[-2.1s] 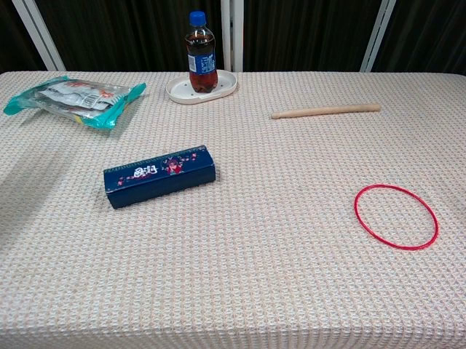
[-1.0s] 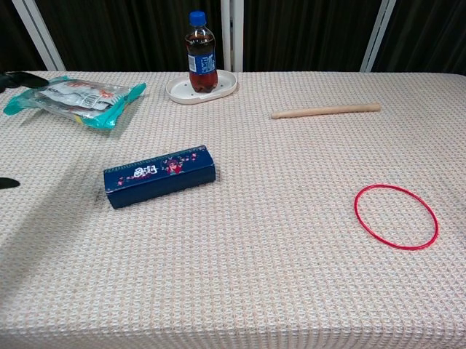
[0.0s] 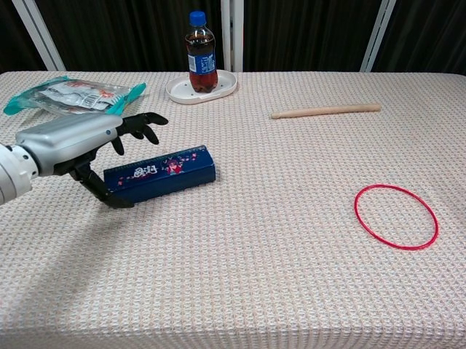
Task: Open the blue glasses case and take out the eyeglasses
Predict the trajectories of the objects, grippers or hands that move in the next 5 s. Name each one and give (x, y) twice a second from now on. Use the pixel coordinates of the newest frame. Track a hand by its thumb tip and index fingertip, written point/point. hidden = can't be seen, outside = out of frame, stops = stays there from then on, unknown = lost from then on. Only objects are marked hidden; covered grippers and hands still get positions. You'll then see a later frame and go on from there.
blue glasses case: (159, 177) (159, 176) (159, 176) (159, 176) (161, 177) (165, 179) (169, 182) (165, 177) stops
left robot hand: (133, 205)/(167, 121) (137, 194)/(167, 125) (139, 189)/(162, 144) (141, 188)/(153, 160) (144, 186)/(148, 165) (147, 183)/(148, 167) (147, 180)/(151, 164) (136, 156)/(147, 131) (127, 126)/(145, 103) (164, 165)/(185, 154) (190, 190)/(209, 181)

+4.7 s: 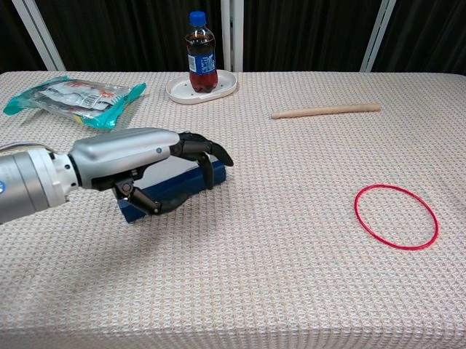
blue glasses case: (163, 174) (163, 174) (141, 170) (125, 172) (125, 172) (125, 172) (140, 180) (164, 180) (173, 174) stops
thin-framed eyeglasses: hidden hidden (157, 166) (142, 155) (141, 154) (141, 154) (154, 160) (173, 159) (172, 153) stops
left robot hand: (189, 194)/(210, 188) (191, 188)/(208, 177) (178, 158)/(191, 150) (152, 138)/(158, 135) (126, 149)/(134, 146) (128, 171)/(139, 168) (165, 186)/(176, 180) (198, 169)/(206, 166) (193, 148)/(201, 144) (166, 134)/(181, 112) (166, 141)/(177, 126)

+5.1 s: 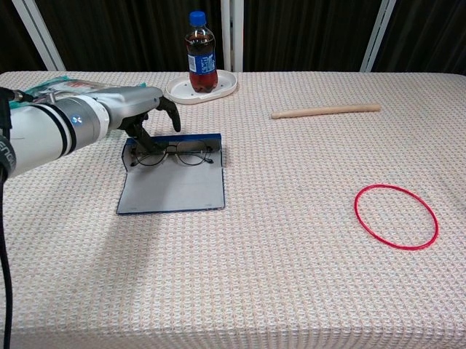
blue glasses case: (173, 174) (173, 174) (171, 174) (166, 171) (168, 160) (167, 156) (166, 159) (162, 162) stops
thin-framed eyeglasses: (172, 153) (172, 153) (171, 153) (167, 150) (170, 136) (165, 140) (157, 178) (154, 180) stops
left robot hand: (167, 144)/(178, 131) (175, 145)/(181, 136) (177, 144)/(183, 136) (175, 141)/(180, 134) (178, 127)/(182, 119) (174, 123)/(181, 113) (174, 128)/(181, 120) (169, 133)/(177, 122) (161, 142)/(177, 113) (148, 168)/(166, 135) (149, 183)/(165, 155)

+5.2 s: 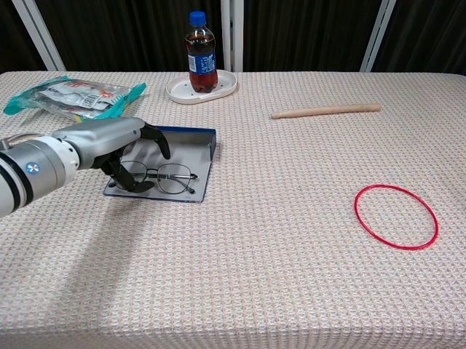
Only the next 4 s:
thin-framed eyeglasses: (152, 177) (150, 173) (149, 173) (148, 174) (148, 174) (155, 167) (130, 160) (120, 193) (133, 221)
left robot hand: (154, 184)/(168, 158) (151, 182)/(161, 165) (150, 179)/(155, 169) (150, 177)/(149, 173) (149, 177)/(148, 174) (153, 171)/(151, 167) (126, 158)/(124, 154) (116, 188)/(115, 184) (121, 217)/(138, 182)

